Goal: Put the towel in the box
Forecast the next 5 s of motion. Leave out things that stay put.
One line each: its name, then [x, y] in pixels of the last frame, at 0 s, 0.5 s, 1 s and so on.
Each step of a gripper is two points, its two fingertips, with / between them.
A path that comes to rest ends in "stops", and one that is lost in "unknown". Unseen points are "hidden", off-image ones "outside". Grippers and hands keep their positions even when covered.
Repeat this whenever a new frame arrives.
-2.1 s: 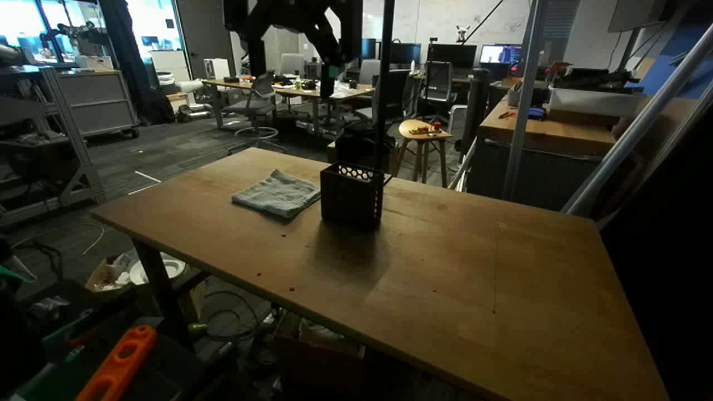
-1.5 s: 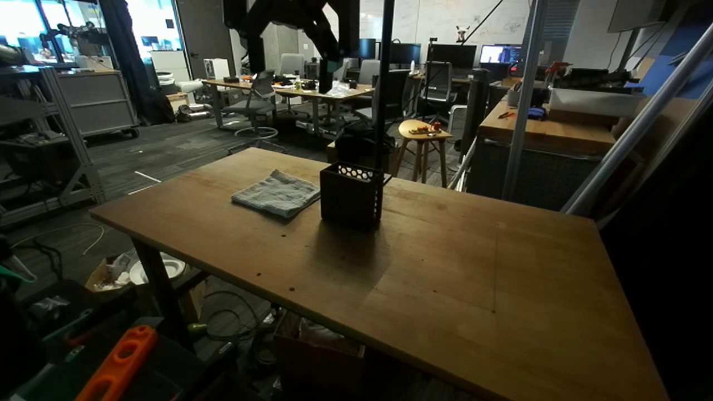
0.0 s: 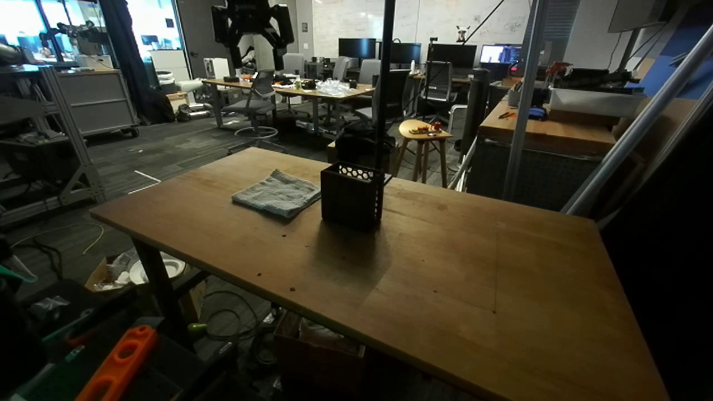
gripper: [280, 70]/[242, 69] [271, 74]/[238, 72] [283, 95]/[252, 94] [290, 141]/[258, 139] [296, 170]/[265, 169] [307, 183]/[278, 183] [318, 184]/[289, 187] [292, 185]/[264, 186] [280, 192]/[251, 192] [274, 193]/[250, 192] [263, 197]/[256, 197]

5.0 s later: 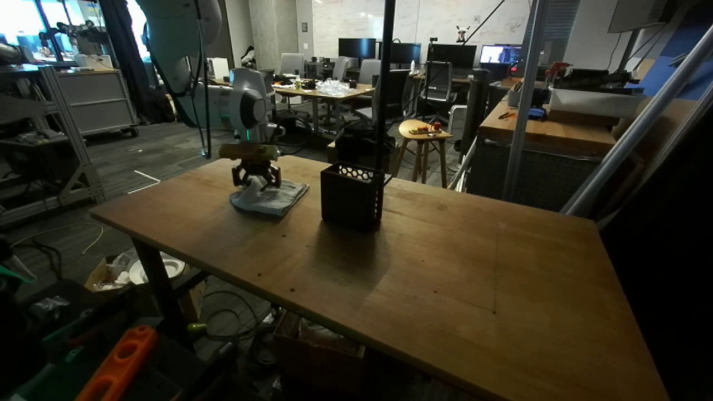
light blue towel: [269, 197] [269, 201] [301, 169] [353, 152] [372, 153] [365, 153] [364, 158] [363, 165] [360, 169] [355, 170] [349, 170]
gripper: [263, 197]/[256, 197] [260, 196]/[258, 196] [298, 155]/[296, 155] [363, 137]/[360, 137] [387, 140]/[385, 141] [366, 138]/[363, 138] [368, 155]/[365, 155] [370, 173]/[368, 173] [363, 161]/[360, 161] [366, 167]/[363, 167] [346, 171]/[344, 170]

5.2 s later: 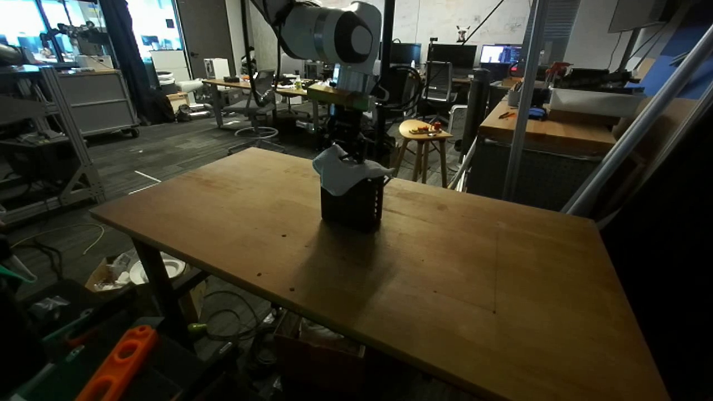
light blue towel: [346, 170] [353, 173] [357, 176] [356, 175] [360, 176] [363, 176] stops
gripper: [338, 173]/[336, 172] [340, 179]/[337, 179] [346, 183]/[344, 182] [342, 188]/[339, 187] [343, 189]/[341, 187] [361, 172]/[356, 170] [370, 155]/[346, 144] [379, 140]/[352, 130] [374, 136]/[367, 134] [364, 140]/[364, 140] [359, 157]/[359, 157]

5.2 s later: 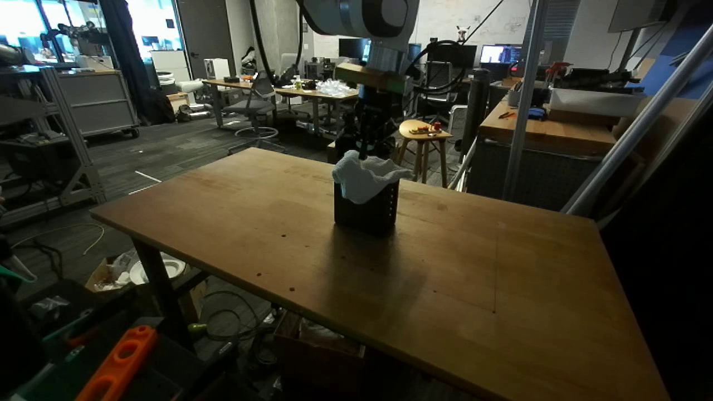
gripper: [364, 161]/[364, 161] [371, 161]/[370, 161] [365, 173]/[364, 173] [361, 185]/[361, 185] [358, 192]/[357, 191] [358, 191]/[358, 191] [361, 190]/[361, 190] [358, 192]/[358, 192] [357, 193]/[357, 193] [358, 191]/[358, 191] [363, 170]/[362, 170]

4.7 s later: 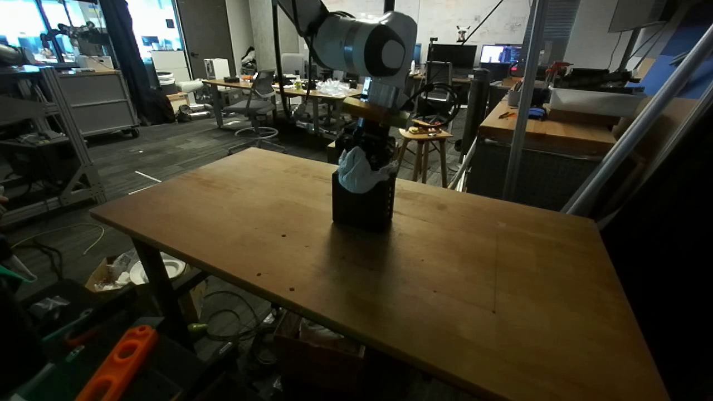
gripper: [361, 184]/[360, 184] [365, 159]/[364, 158] [363, 137]/[362, 137] [358, 135]/[342, 132] [361, 145]/[324, 137] [368, 147]/[329, 141] [370, 150]/[332, 145] [365, 160]/[332, 155] [352, 161]/[341, 159] [344, 151]/[340, 151] [340, 152]/[336, 152]

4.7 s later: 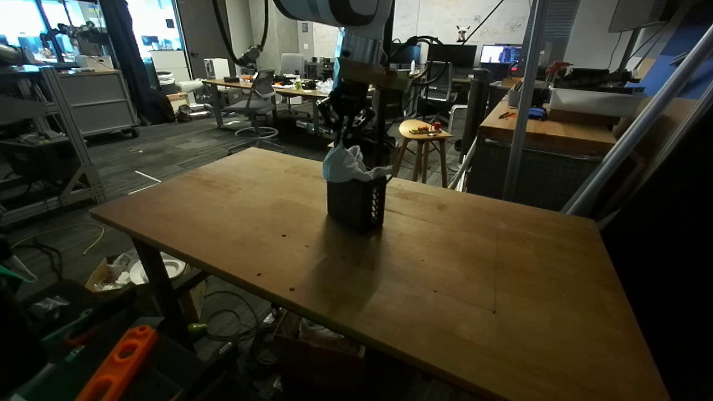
light blue towel: [350, 167] [349, 168] [350, 170] [351, 172] [351, 172] [351, 173] [350, 174] [350, 176] [352, 180] [354, 185] [356, 189]
gripper: [342, 150]/[338, 149] [340, 154]/[337, 154] [346, 159]/[343, 159] [351, 164]/[347, 163] [350, 161]/[346, 160] [352, 164]/[349, 163] [355, 171]/[351, 170] [354, 176]/[350, 175] [354, 183]/[351, 183] [356, 193]/[353, 192] [357, 198]/[354, 198]

